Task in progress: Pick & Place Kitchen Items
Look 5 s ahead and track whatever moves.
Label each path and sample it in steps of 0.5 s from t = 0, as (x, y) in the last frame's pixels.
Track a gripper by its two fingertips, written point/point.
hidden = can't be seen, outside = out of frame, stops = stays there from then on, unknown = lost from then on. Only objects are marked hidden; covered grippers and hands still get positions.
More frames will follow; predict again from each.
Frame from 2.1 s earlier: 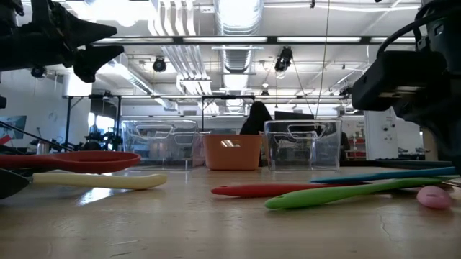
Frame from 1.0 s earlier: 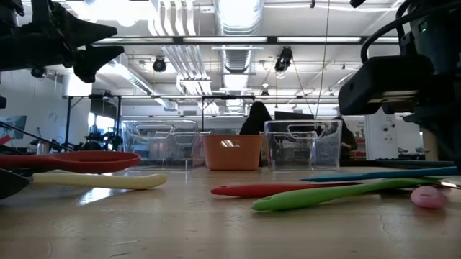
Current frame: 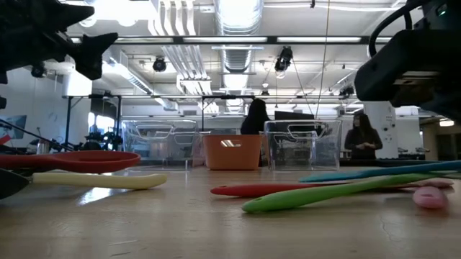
knife with grey-green handle: (452, 177) (451, 178) (450, 179) (446, 179) (440, 178) (431, 175) (422, 171) (411, 168) (401, 165) (396, 164) (396, 166)
blue silicone spatula: (383, 172) (382, 173) (381, 174) (372, 172) (362, 170) (350, 164) (343, 155) (328, 156) (319, 155) (315, 154) (319, 157)
green silicone spatula: (337, 191) (336, 191) (336, 191) (326, 191) (314, 190) (297, 189) (282, 186) (275, 193) stops
robot's left gripper: (118, 45)/(98, 21) (131, 53)/(109, 25) (154, 61)/(132, 31) (206, 79)/(192, 49) (270, 106)/(261, 70) (284, 124)/(282, 89) (288, 135)/(293, 102) (294, 144)/(305, 115) (321, 157)/(334, 125) (333, 157)/(346, 125) (341, 139)/(342, 138)
robot's right gripper: outside outside outside outside outside (448, 183)/(453, 184) (420, 173)/(425, 174) (396, 166)/(400, 167) (380, 161)/(384, 162) (374, 158)/(377, 159) (376, 157)/(376, 157)

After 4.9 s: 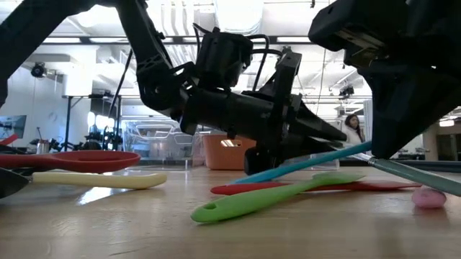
knife with grey-green handle: (396, 168) (398, 160) (399, 156) (400, 153) (402, 148) (405, 143) (407, 141) (408, 140) (409, 137) (410, 134) (412, 135)
blue silicone spatula: (318, 159) (320, 150) (325, 145) (333, 144) (338, 145) (341, 148) (343, 151) (344, 157) (343, 168) (342, 179) (342, 181)
robot's left gripper: (340, 144)/(341, 139) (343, 136)/(343, 135) (345, 129)/(345, 128) (346, 122)/(346, 122) (346, 111)/(346, 111) (352, 99)/(352, 99) (352, 100)/(352, 100) (351, 96)/(351, 96) (353, 91)/(353, 91) stops
robot's right gripper: (375, 157)/(375, 157) (373, 153)/(374, 153) (379, 101)/(380, 101) (394, 83)/(395, 83) outside (412, 105)/(414, 105) (433, 107)/(435, 107) (416, 109)/(422, 111) (385, 121)/(426, 127) (386, 153)/(418, 154) (401, 159)/(407, 159)

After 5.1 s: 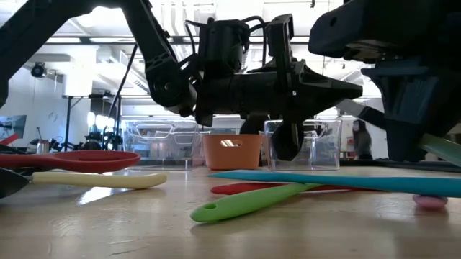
knife with grey-green handle: (413, 135) (409, 129) (375, 97) (340, 64) (306, 31) (257, 54) (240, 89) (231, 107) (229, 125) (231, 132) hidden
robot's left gripper: (354, 89)/(354, 88) (351, 96)/(346, 57) (321, 68)/(310, 25) (252, 36)/outside (177, 31)/(163, 6) (150, 34)/(137, 16) (150, 56)/(141, 44) (148, 64)/(137, 52) (146, 58)/(135, 45) stops
robot's right gripper: (402, 159)/(407, 159) (404, 156)/(410, 156) (429, 103)/(433, 104) (387, 79)/(390, 79) (289, 43)/(291, 44) (247, 62)/(249, 63) (230, 95)/(231, 96) (224, 107)/(225, 108) (220, 127)/(221, 127) (231, 137)/(232, 137) (234, 142)/(236, 142)

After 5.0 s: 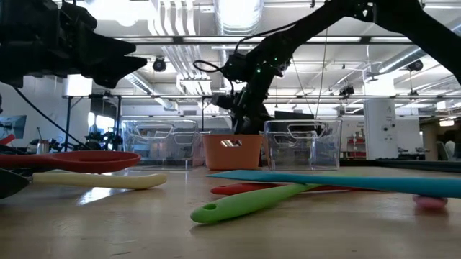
robot's left gripper: (145, 57)/(134, 44) (145, 54)/(134, 40) (145, 54)/(134, 40) (145, 53)/(134, 37) (148, 61)/(136, 43) (146, 39)/(137, 11) (127, 67)/(125, 32) (107, 89)/(114, 59) (65, 118)/(71, 89) (59, 138)/(63, 118) (43, 173)/(38, 166)
robot's right gripper: (234, 141)/(235, 141) (234, 142)/(239, 143) (229, 131)/(237, 134) (238, 93)/(243, 95) (270, 59)/(270, 59) (298, 75)/(298, 75) (324, 73)/(324, 73) stops

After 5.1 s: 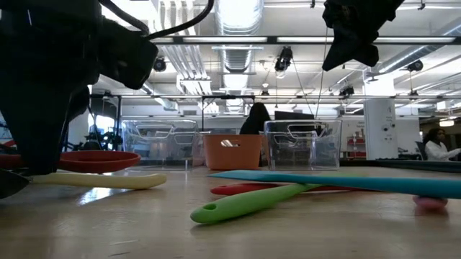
knife with cream handle: (79, 180) (79, 180) (83, 176) (89, 172) (90, 161) (94, 143) (107, 129) (177, 97) (226, 83) (231, 96) (232, 111)
robot's left gripper: (45, 176)/(40, 171) (55, 198)/(53, 201) (64, 201)/(64, 202) (81, 187)/(81, 188) (78, 183)/(78, 183) (97, 151)/(97, 149) (126, 143)/(127, 141) (207, 96)/(209, 93) (238, 79)/(240, 77) (235, 90)/(237, 88) (232, 109)/(235, 108)
robot's right gripper: (324, 69)/(324, 69) (324, 69)/(324, 69) (324, 69)/(324, 69) (324, 69)/(324, 69) (314, 57)/(314, 58) (297, 60)/(297, 60) (273, 74)/(272, 74) (303, 72)/(303, 72) (331, 52)/(331, 52) (334, 48)/(334, 49) (334, 48)/(334, 49)

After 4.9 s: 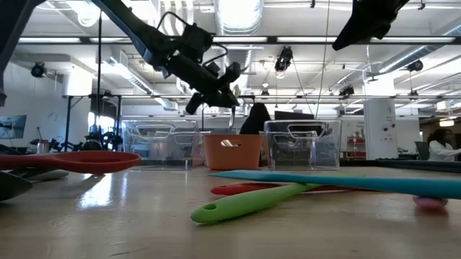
knife with cream handle: (233, 108) (232, 124) (231, 139) hidden hidden hidden hidden hidden hidden hidden hidden
clear plastic bin: (161, 145) (161, 145) (161, 145) (158, 145) (158, 145) (158, 145) (158, 145) (168, 145) (171, 145) stops
robot's left gripper: (233, 106)/(235, 104) (232, 123)/(235, 122) (231, 139)/(233, 137) (232, 136)/(242, 130) (201, 101)/(209, 99) (140, 104)/(140, 104) (125, 135)/(125, 135) (139, 151)/(139, 151) (139, 148)/(139, 148) (117, 113)/(117, 113) (117, 76)/(117, 76)

